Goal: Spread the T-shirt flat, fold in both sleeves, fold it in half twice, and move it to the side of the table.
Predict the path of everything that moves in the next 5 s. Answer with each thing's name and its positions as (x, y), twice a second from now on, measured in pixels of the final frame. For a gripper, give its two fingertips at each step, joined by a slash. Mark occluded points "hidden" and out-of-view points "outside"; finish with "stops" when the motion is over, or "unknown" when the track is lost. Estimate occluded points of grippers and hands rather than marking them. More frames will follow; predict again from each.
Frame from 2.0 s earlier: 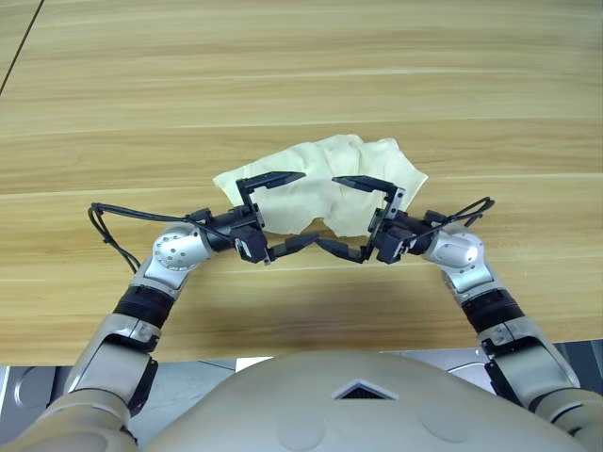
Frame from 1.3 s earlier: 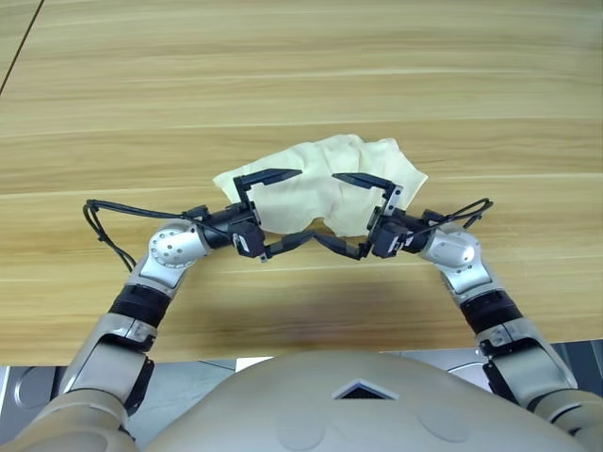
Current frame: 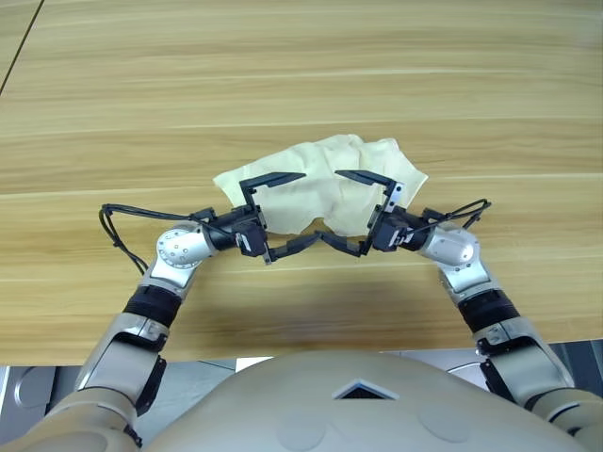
pale yellow T-shirt: (326, 186) (326, 186) (326, 186) (326, 186) (326, 178) (328, 146) (327, 139) (326, 92) (326, 76) (327, 149) (327, 154)
left gripper: (306, 175)/(320, 235) (262, 202)/(262, 250) (251, 200)/(252, 235) (255, 211)/(254, 226) (252, 197)/(251, 202) (234, 117)/(232, 123) (207, 78)/(206, 83) (191, 55)/(190, 59) outside (249, 162)/(249, 168) (254, 164)/(254, 170)
right gripper: (335, 171)/(315, 232) (377, 197)/(367, 246) (384, 191)/(378, 237) (372, 213)/(369, 234) (382, 199)/(383, 208) (438, 88)/(437, 101) (445, 79)/(444, 89) (449, 73)/(449, 81) outside (383, 169)/(382, 179) (385, 171)/(381, 189)

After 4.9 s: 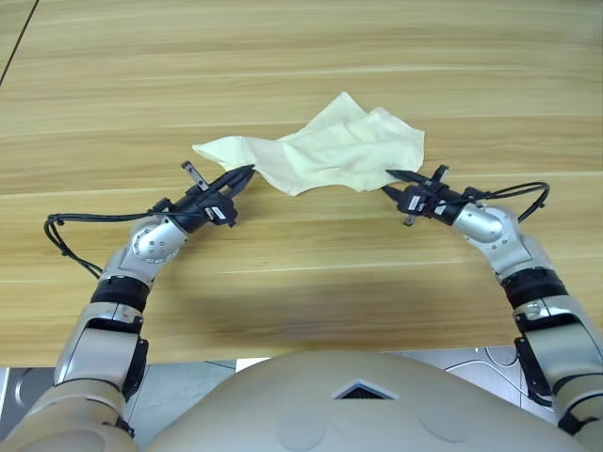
pale yellow T-shirt: (327, 153) (327, 155) (327, 156) (312, 125) (309, 102) (313, 83) (334, 102) (334, 137) (331, 172) (329, 196) (328, 201)
left gripper: (254, 165)/(254, 170) (254, 163)/(254, 169) (253, 166)/(253, 171) (140, 75)/(143, 89) outside outside (216, 125)/(219, 130) (239, 180)/(238, 186) (246, 232)/(244, 237) (236, 264)/(237, 281) (238, 226)/(240, 249)
right gripper: (385, 170)/(382, 187) (383, 174)/(377, 193) (378, 187)/(378, 193) (518, 122)/(516, 136) outside outside (474, 82)/(471, 89) (414, 183)/(414, 188) (407, 251)/(406, 262) (424, 242)/(412, 276) (409, 110)/(390, 155)

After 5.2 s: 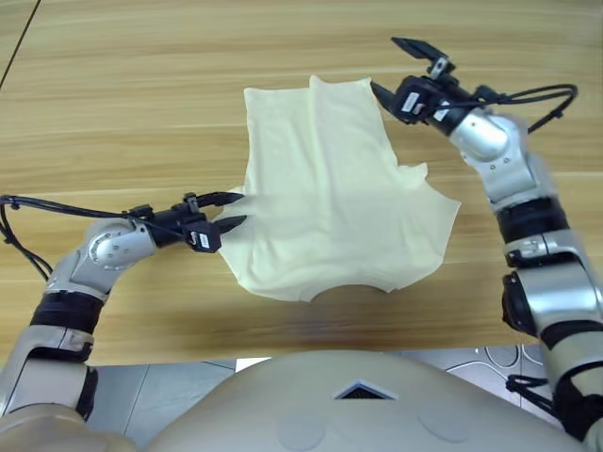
left gripper: (244, 195)/(247, 217) (230, 208)/(229, 212) (244, 217)/(242, 220) (244, 216)/(242, 219) (233, 220)/(232, 223) (205, 216)/(204, 220) (195, 223)/(196, 236) (209, 227)/(210, 242) (208, 219)/(207, 235) (207, 218)/(206, 230) (214, 216)/(212, 222)
right gripper: (391, 38)/(370, 82) (378, 101)/(376, 105) (374, 134)/(372, 137) (399, 130)/(397, 134) (419, 108)/(416, 112) (457, 110)/(454, 113) (456, 116)/(454, 119) (449, 122)/(447, 126) (441, 129)/(439, 132) (434, 134)/(432, 137) (429, 139)/(427, 143)

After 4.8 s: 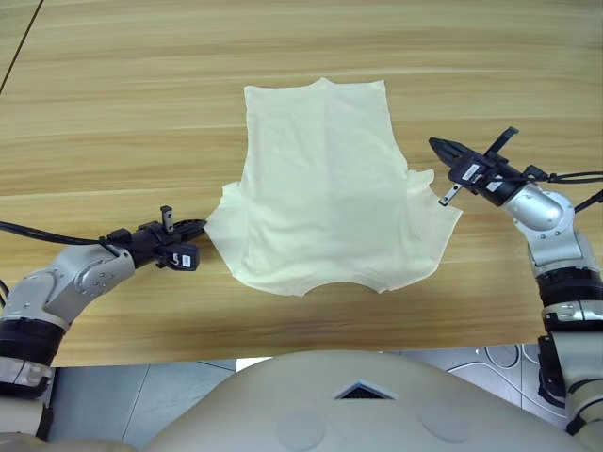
left gripper: (206, 221)/(205, 227) (225, 209)/(223, 215) (243, 196)/(240, 203) (263, 200)/(261, 212) (283, 205)/(283, 221) (299, 204)/(300, 228) (293, 184)/(303, 231) (292, 177)/(305, 233) stops
right gripper: (431, 137)/(429, 141) (427, 142)/(425, 146) (423, 147)/(422, 151) (422, 146)/(420, 149) (420, 144)/(419, 148) (425, 152)/(423, 156) (453, 193)/(452, 200) (462, 206)/(460, 218) (455, 204)/(454, 216) (443, 199)/(445, 209) (425, 198)/(429, 206)

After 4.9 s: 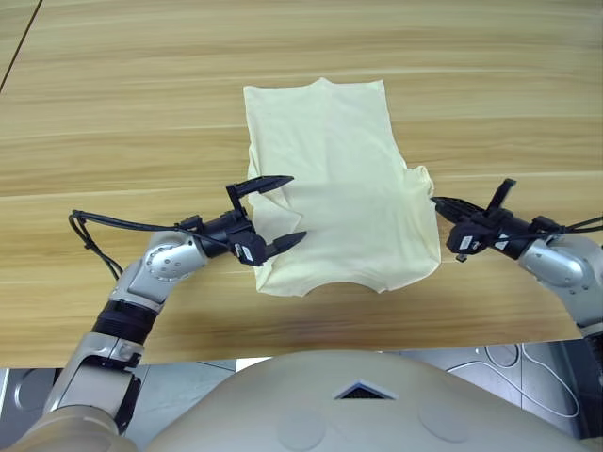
pale yellow T-shirt: (335, 194) (332, 192) (328, 191) (327, 190) (327, 190) (327, 190) (327, 190) (327, 190) (327, 190) (327, 206) (327, 227)
left gripper: (294, 177)/(307, 232) (296, 177)/(309, 232) (298, 175)/(311, 231) (299, 176)/(312, 231) (269, 183)/(277, 238) (261, 222)/(260, 273) (275, 247)/(269, 293) (274, 263)/(271, 290) (268, 274)/(266, 283) (262, 290)/(259, 297) (254, 306)/(249, 314)
right gripper: (431, 198)/(435, 206) (400, 200)/(405, 207) (371, 203)/(378, 211) (357, 209)/(359, 218) (410, 176)/(401, 204) (432, 205)/(426, 247) (410, 248)/(412, 286) (399, 267)/(402, 283) (397, 275)/(400, 282) (402, 289)/(406, 295) (410, 307)/(415, 315)

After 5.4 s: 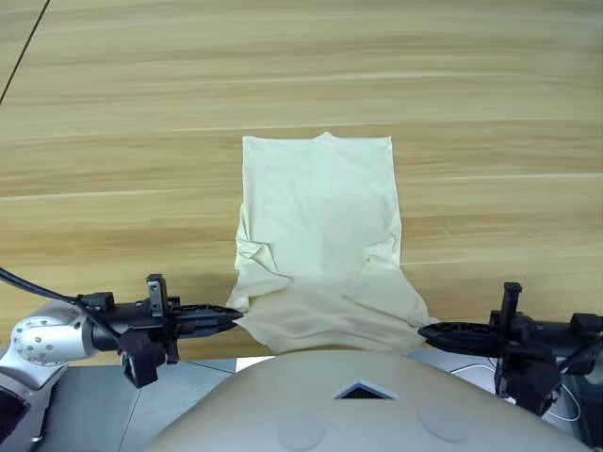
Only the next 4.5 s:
pale yellow T-shirt: (325, 248) (321, 203) (321, 178) (317, 175) (317, 174) (315, 181) (314, 202) (315, 212) (328, 200) (348, 189)
left gripper: (243, 314)/(236, 323) (250, 190)/(247, 196) (257, 118)/(256, 125) (247, 124)/(242, 128) (177, 59)/(157, 64) (157, 43)/(130, 48) (169, 54)/(139, 54) (160, 50)/(128, 50) (164, 49)/(133, 52) (183, 49)/(151, 49)
right gripper: (418, 331)/(425, 339) (402, 191)/(405, 199) (396, 120)/(395, 127) (383, 118)/(378, 127) (404, 114)/(388, 144) (390, 173)/(385, 209) (366, 208)/(365, 250) (283, 189)/(286, 228) (272, 138)/(269, 165) (323, 103)/(306, 121)

